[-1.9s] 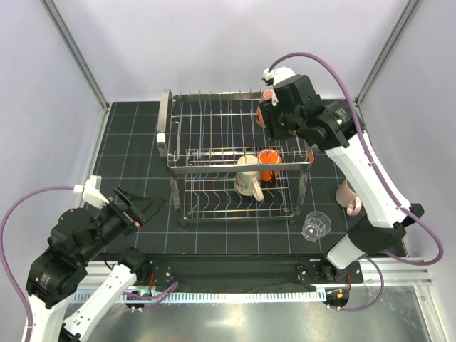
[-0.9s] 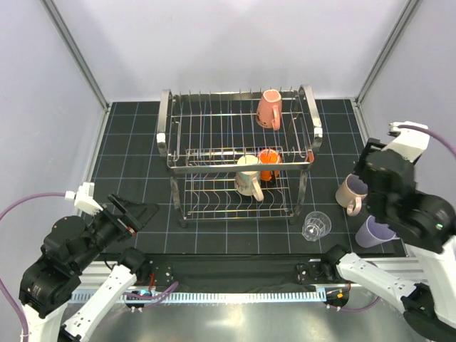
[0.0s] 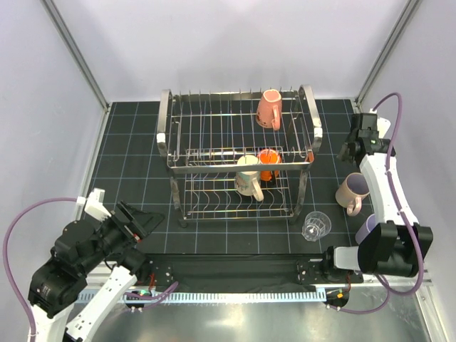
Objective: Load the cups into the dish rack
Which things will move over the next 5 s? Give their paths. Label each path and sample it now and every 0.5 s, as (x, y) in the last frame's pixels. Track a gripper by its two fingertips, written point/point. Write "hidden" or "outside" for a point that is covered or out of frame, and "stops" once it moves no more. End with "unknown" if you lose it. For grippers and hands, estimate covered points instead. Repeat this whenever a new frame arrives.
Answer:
large pale pink mug: (353, 192) (354, 192) (355, 191) (358, 175) (373, 123) (340, 94) (299, 116) (276, 129) (264, 129) (251, 126) (213, 95)
robot's left gripper: (150, 224)/(164, 215) (152, 225)/(165, 216) (151, 226)/(165, 217) (148, 226)/(161, 217) (148, 202)/(155, 203) (179, 143)/(179, 156) (226, 132)/(227, 155) (256, 146)/(261, 177) (268, 146)/(272, 156) (257, 145)/(260, 148) (207, 115)/(212, 116)
robot's right gripper: (348, 160)/(364, 167) (341, 171)/(352, 176) (346, 179)/(347, 179) (352, 165)/(353, 166) (375, 107)/(377, 108) (349, 81)/(348, 82) (319, 100)/(317, 101) (293, 114)/(291, 115) (281, 115)/(279, 116) (281, 115)/(273, 121) (286, 127)/(291, 133)

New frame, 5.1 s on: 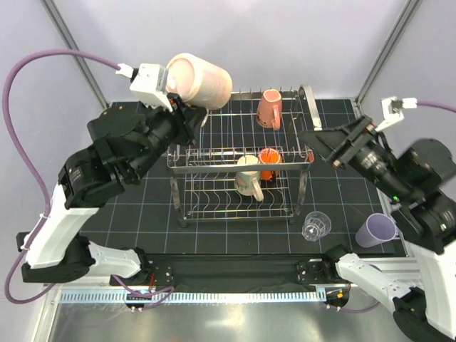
large pale pink mug: (199, 83) (212, 93) (207, 102) (204, 114) (208, 114) stops
robot's left gripper: (199, 109)/(204, 110) (202, 113)/(208, 114) (197, 124)/(202, 125) (194, 135)/(199, 136) (197, 132)/(204, 133) (187, 124)/(208, 127) (160, 135)/(178, 140) (178, 170)/(190, 177) (176, 186)/(185, 193) (177, 190)/(186, 196) (179, 191)/(188, 197)
robot's right gripper: (300, 133)/(307, 138) (324, 147)/(336, 150) (316, 153)/(331, 156) (311, 156)/(327, 159) (327, 156)/(346, 159) (357, 165)/(382, 172) (341, 183)/(364, 189) (319, 197)/(336, 204) (318, 198)/(329, 210) (313, 203)/(321, 215) (309, 208)/(315, 218)

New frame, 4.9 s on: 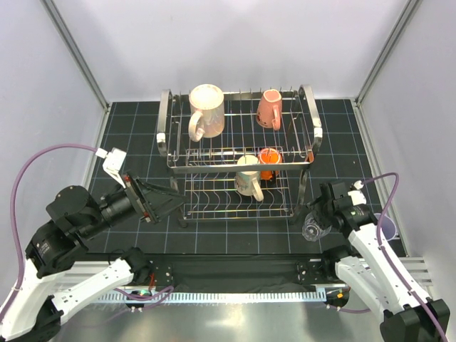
clear glass tumbler: (316, 226) (320, 223) (340, 193) (363, 154) (320, 132) (305, 124) (303, 120) (296, 124) (294, 127) (276, 116) hidden
robot's left gripper: (179, 191)/(188, 196) (179, 192)/(188, 197) (180, 192)/(188, 198) (184, 189)/(193, 195) (205, 161)/(212, 168) (238, 134)/(245, 148) (272, 124)/(284, 143) (283, 109)/(297, 129) (289, 107)/(299, 120) (267, 99)/(287, 110) (259, 104)/(282, 116)
robot's right gripper: (309, 207)/(315, 218) (313, 212)/(316, 216) (341, 183)/(341, 184) (366, 151)/(366, 151) (331, 133)/(331, 133) (327, 126)/(326, 126) (325, 120)/(324, 120) (317, 126)/(317, 126) (318, 129)/(318, 129) (318, 141)/(324, 139) (327, 166)/(341, 165)

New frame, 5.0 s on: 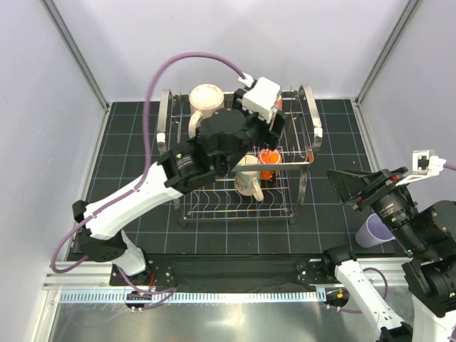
robot's left gripper: (260, 107)/(283, 119) (248, 110)/(271, 121) (235, 113)/(258, 120) (234, 117)/(256, 124) (231, 118)/(259, 126) (221, 105)/(253, 113) (200, 143)/(218, 157) (209, 191)/(222, 204) (200, 190)/(209, 205) (202, 193)/(211, 207) (202, 194)/(212, 208)
robot's right gripper: (329, 169)/(343, 168) (330, 172)/(345, 172) (328, 172)/(343, 173) (327, 173)/(342, 173) (324, 173)/(340, 174) (324, 176)/(340, 178) (337, 188)/(356, 195) (355, 181)/(371, 192) (367, 197)/(379, 210) (369, 205)/(378, 218) (365, 216)/(370, 225)

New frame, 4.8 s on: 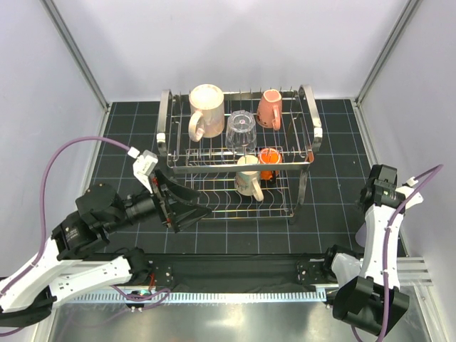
lavender plastic cup: (375, 230) (373, 212) (372, 156) (330, 84) (296, 94) (297, 109) (295, 112) (292, 118) (288, 123) (286, 122) (286, 116)
robot's left gripper: (202, 194)/(212, 208) (203, 194)/(214, 208) (207, 191)/(219, 205) (225, 173)/(238, 183) (241, 136)/(250, 138) (267, 136)/(274, 149) (266, 129)/(273, 151) (276, 115)/(285, 138) (269, 105)/(277, 125) (272, 105)/(280, 119) (272, 101)/(287, 114)
robot's right gripper: (365, 213)/(373, 225) (367, 219)/(367, 220) (370, 145)/(370, 145) (344, 78)/(344, 78) (315, 94)/(314, 94) (322, 111)/(322, 111) (317, 110)/(317, 110) (312, 116)/(312, 116) (311, 121)/(310, 121) (308, 124)/(308, 124) (319, 126)/(323, 125)

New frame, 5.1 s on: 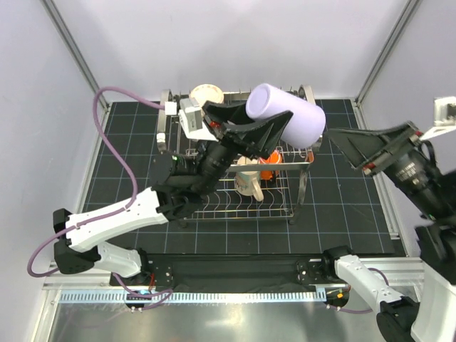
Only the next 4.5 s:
lavender plastic cup: (286, 115) (313, 113) (303, 108) (285, 114) (279, 120) (278, 122) stops
robot's left gripper: (271, 96)/(288, 110) (305, 92)/(328, 110) (296, 90)/(318, 103) (276, 97)/(298, 107) (270, 106)/(291, 116) (271, 106)/(293, 116) (272, 104)/(297, 117) (272, 105)/(300, 119) (240, 95)/(268, 111) (165, 152)/(187, 163)
robot's right gripper: (328, 128)/(335, 127) (369, 157)/(387, 160) (364, 163)/(382, 166) (360, 164)/(378, 166) (355, 165)/(374, 168) (353, 167)/(371, 169) (353, 167)/(371, 170) (351, 168)/(369, 170) (332, 177)/(351, 177) (307, 210)/(330, 208)

